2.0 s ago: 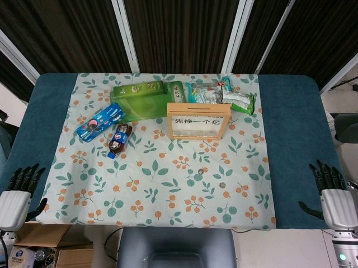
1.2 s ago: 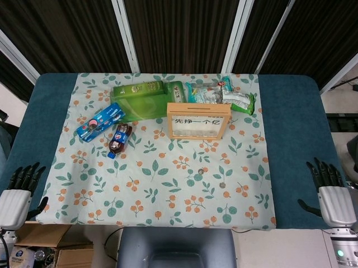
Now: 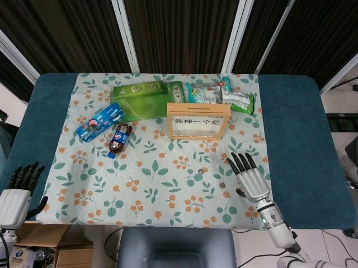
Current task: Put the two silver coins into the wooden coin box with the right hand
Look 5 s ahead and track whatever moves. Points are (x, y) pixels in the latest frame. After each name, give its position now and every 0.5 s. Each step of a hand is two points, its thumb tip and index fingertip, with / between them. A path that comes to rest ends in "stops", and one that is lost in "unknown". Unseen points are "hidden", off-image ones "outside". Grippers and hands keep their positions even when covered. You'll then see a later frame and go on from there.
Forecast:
right hand: (237, 190)/(227, 159) (227, 193)/(216, 169) (225, 193)/(219, 179) (224, 193)/(221, 183) (224, 193)/(222, 184) (224, 191)/(222, 185) (224, 190)/(223, 187) (223, 191)/(222, 186) (223, 189)/(223, 186) (223, 188)/(223, 185) (223, 184)/(223, 181)

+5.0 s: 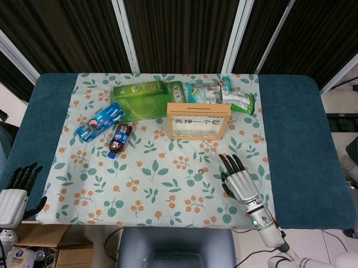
silver coin: (223, 183) (230, 133) (214, 100) (206, 104) (202, 106) (201, 108) hidden hidden hidden hidden hidden
right hand: (223, 184)/(223, 181) (229, 135)/(230, 132) (214, 101)/(215, 99) (206, 106)/(207, 103) (202, 107)/(203, 105) (202, 109)/(199, 96) (213, 128)/(205, 99) (238, 177)/(227, 148) (226, 182)/(216, 159) (215, 178)/(208, 160) (207, 177)/(202, 164)

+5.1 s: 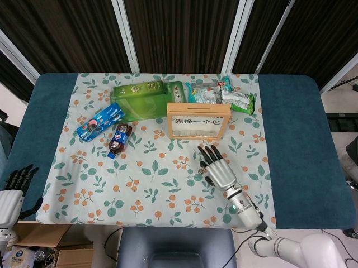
silver coin: (201, 171) (201, 171) (201, 171) (201, 171) (201, 173) (202, 174) (202, 174) (202, 173) (202, 172) (204, 160) (211, 134)
right hand: (206, 178)/(201, 165) (205, 177)/(202, 170) (205, 176)/(202, 171) (204, 176)/(201, 170) (203, 176)/(202, 172) (203, 176)/(201, 171) (202, 176)/(200, 170) (202, 175)/(201, 170) (202, 173)/(201, 170) (204, 162)/(204, 159) (211, 135)/(211, 133)

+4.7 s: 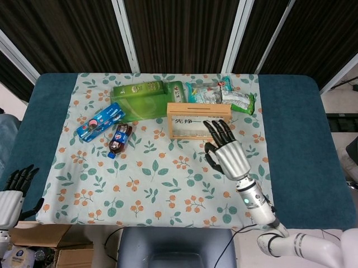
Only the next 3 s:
silver coin: (206, 154) (214, 121) (218, 97) (207, 103) (201, 107) (198, 117) (194, 132)
right hand: (206, 155)/(206, 152) (214, 122)/(214, 120) (217, 98)/(218, 95) (207, 104)/(208, 102) (201, 108)/(202, 106) (201, 109)/(200, 96) (201, 111)/(197, 82)

